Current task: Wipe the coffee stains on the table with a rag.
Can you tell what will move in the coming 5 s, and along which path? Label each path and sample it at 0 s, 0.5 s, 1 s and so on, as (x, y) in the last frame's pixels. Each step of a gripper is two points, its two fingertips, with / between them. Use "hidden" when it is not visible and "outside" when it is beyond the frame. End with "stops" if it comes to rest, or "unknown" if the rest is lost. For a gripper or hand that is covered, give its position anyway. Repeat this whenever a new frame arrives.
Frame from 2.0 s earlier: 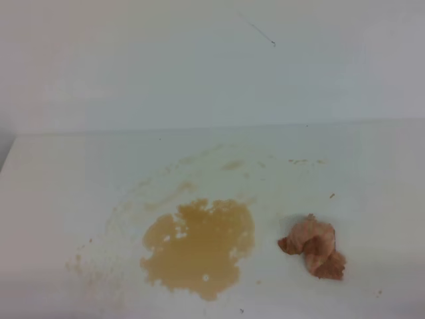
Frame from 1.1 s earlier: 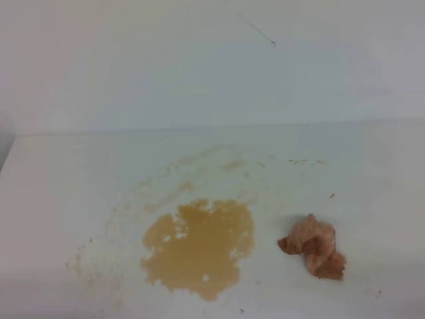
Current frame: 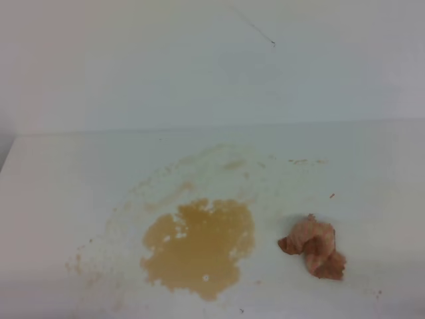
stained pink rag: (314, 247) (314, 247) (314, 247) (314, 247) (314, 247) (314, 247) (314, 247) (314, 247) (314, 247) (314, 248) (307, 238)
robot's right gripper: outside outside outside outside outside outside (392, 164)/(402, 158) (346, 177)/(373, 166) (310, 208)/(347, 192) (297, 238)/(331, 214) (306, 217)/(313, 212)

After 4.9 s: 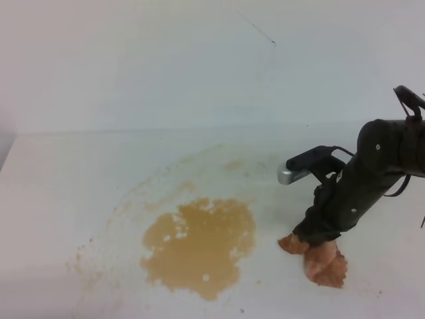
stained pink rag: (315, 254) (285, 194) (274, 222) (241, 237) (209, 245) (179, 223) (165, 257) (159, 278) (190, 244) (190, 237) (140, 227)
robot's right gripper: (307, 230)/(320, 221) (290, 184)/(294, 181) (268, 213)/(272, 211) (227, 241)/(231, 238) (209, 242)/(212, 239) (171, 211)/(174, 208) (135, 254)/(138, 250) (158, 266)/(161, 262) (189, 235)/(192, 232) (179, 214)/(182, 211) (132, 201)/(135, 199)

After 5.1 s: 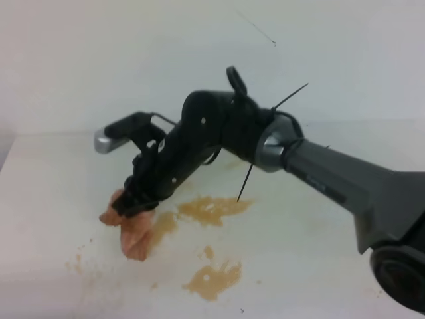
stained pink rag: (129, 225) (145, 236) (196, 204) (237, 205) (231, 187) (209, 177) (205, 184) (218, 213) (209, 250) (202, 280) (205, 287)
robot's right gripper: (129, 208)/(132, 205) (150, 222)/(152, 220) (202, 196)/(205, 194) (245, 194)/(247, 192) (234, 172)/(236, 169) (198, 152)/(201, 148) (198, 157)/(201, 152) (216, 193)/(218, 188) (204, 229)/(206, 225) (200, 268)/(201, 264) (206, 285)/(208, 281)

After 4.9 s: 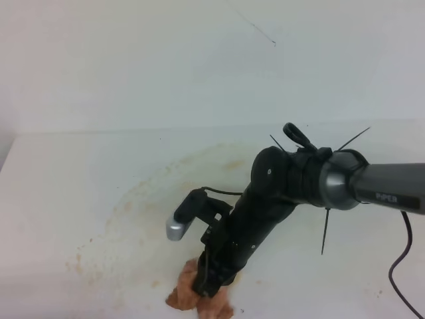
stained pink rag: (200, 292) (224, 265) (244, 241) (195, 290) (179, 291) (173, 228) (223, 165) (309, 195) (331, 222) (337, 242) (341, 257)
robot's right gripper: (201, 286)/(203, 282) (232, 260)/(234, 256) (245, 241)/(247, 238) (198, 285)/(200, 281) (173, 283)/(175, 279) (161, 218)/(163, 213) (218, 138)/(222, 134) (315, 175)/(319, 171) (350, 224)/(354, 222) (346, 246)/(355, 240) (330, 234)/(375, 206)

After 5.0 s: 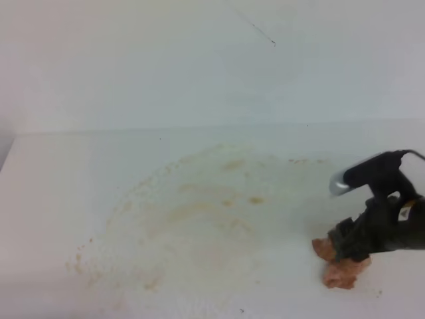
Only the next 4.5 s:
robot's right gripper: (330, 234)/(375, 206) (370, 184)/(390, 171) (381, 187)/(381, 187) (400, 169)/(400, 168) outside outside outside outside stops

